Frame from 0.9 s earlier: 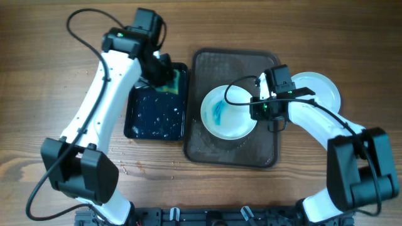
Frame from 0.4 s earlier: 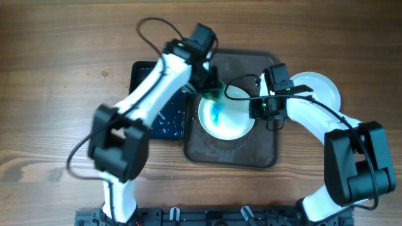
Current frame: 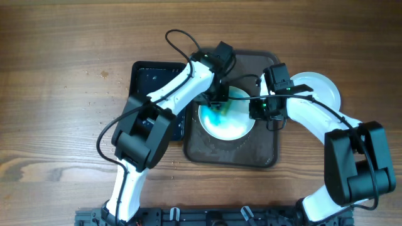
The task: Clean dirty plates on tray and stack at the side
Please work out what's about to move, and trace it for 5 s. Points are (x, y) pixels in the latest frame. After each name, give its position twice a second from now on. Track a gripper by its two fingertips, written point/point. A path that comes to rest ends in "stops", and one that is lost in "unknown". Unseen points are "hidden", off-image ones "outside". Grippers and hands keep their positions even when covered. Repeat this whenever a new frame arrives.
green and yellow sponge: (219, 105) (233, 108) (209, 115) (233, 113) (234, 126) (207, 118) (170, 88) (155, 105) (146, 116) stops
white plate: (227, 112) (227, 112) (222, 116) (226, 110) (224, 114) (219, 112) (222, 114) (227, 101) (220, 90) (197, 80) (173, 71)
robot's left gripper: (215, 103)/(215, 103) (232, 108)/(232, 108) (203, 116)/(203, 116) (230, 102)/(230, 102) (228, 124)/(228, 124) (199, 119)/(200, 119) (164, 88)/(164, 88) (142, 117)/(156, 111) (103, 84)/(136, 68) (95, 96)/(130, 79) (93, 93)/(126, 75)
robot's right gripper: (254, 113)/(254, 113) (254, 115)/(254, 115) (250, 116)/(250, 116) (255, 115)/(255, 115) (252, 116)/(252, 116) (248, 117)/(248, 117) (249, 117)/(250, 117) (262, 119)/(263, 119) (226, 74)/(226, 74) (191, 63)/(191, 63) (186, 60)/(186, 60)

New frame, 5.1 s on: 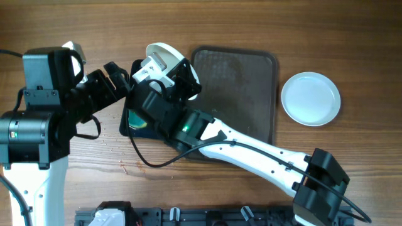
white plate: (173, 71) (173, 71) (261, 52) (312, 101) stops
robot's left gripper: (93, 93)/(126, 75) (93, 95)/(127, 77) (93, 95)/(127, 78) (93, 95)/(127, 78) (93, 95)/(127, 78) (93, 95)/(127, 78) (94, 95)/(128, 78) (94, 95)/(128, 78) (87, 100)/(122, 92) (111, 120)/(140, 118) (115, 121)/(143, 120)
robot's right gripper: (186, 60)/(186, 60) (191, 62)/(191, 62) (297, 58)/(297, 58) (332, 108)/(341, 118) (265, 110)/(290, 112) (269, 111)/(297, 100) (274, 120)/(304, 114) stops

